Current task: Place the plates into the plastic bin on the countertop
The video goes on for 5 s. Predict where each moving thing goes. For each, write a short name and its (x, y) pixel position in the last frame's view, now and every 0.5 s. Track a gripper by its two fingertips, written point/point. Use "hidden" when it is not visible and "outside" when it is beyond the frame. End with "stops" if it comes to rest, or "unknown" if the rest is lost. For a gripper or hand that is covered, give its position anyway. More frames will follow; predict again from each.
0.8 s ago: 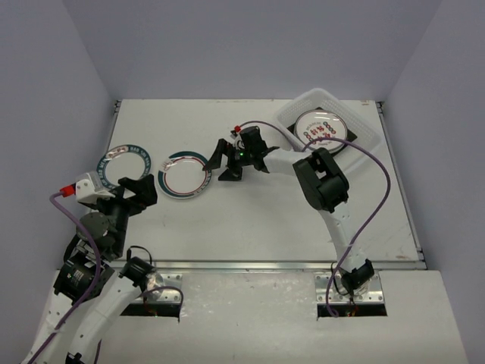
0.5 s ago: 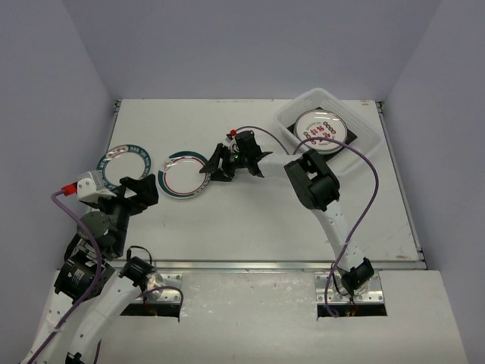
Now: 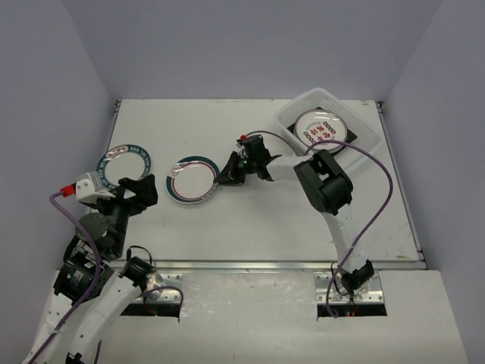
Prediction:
plate with green and red striped rim: (192, 180) (286, 136) (325, 127) (324, 130) stops
plate with green lettered rim: (124, 167) (124, 167) (124, 167) (124, 167) (124, 167) (124, 167) (124, 166) (126, 161) (130, 157) (162, 149) (214, 168)
robot's left gripper: (125, 183)/(153, 175) (124, 183)/(152, 175) (124, 183)/(152, 175) (125, 183)/(152, 175) (155, 179)/(183, 172) (125, 192)/(136, 169) (122, 196)/(125, 173) (121, 183)/(122, 175) (123, 175)/(123, 175) (146, 161)/(146, 161) (203, 182)/(204, 182)
robot's right gripper: (215, 180)/(215, 180) (301, 124)/(301, 124) (341, 135)/(344, 152) (327, 129)/(336, 150) (330, 120)/(345, 138) (301, 180)/(323, 182) (289, 203)/(303, 197) (287, 209)/(300, 203) (288, 207)/(302, 200) (284, 203)/(297, 198) (251, 173)/(265, 177)

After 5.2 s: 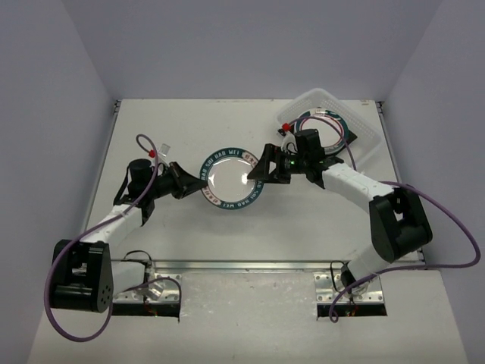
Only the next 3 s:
plate with green lettered rim: (232, 178) (247, 175) (321, 134) (322, 128) stops
robot's left gripper: (207, 184)/(207, 184) (188, 183)/(204, 175) (156, 172)/(180, 170) (160, 177)/(184, 174) (161, 177)/(185, 175) (130, 165)/(158, 157) (120, 172)/(150, 165)
robot's right gripper: (249, 176)/(263, 180) (264, 176)/(264, 176) (342, 142)/(342, 142) (329, 123)/(338, 145) (328, 137)/(342, 157) (317, 165)/(346, 166) (334, 192)/(365, 191)

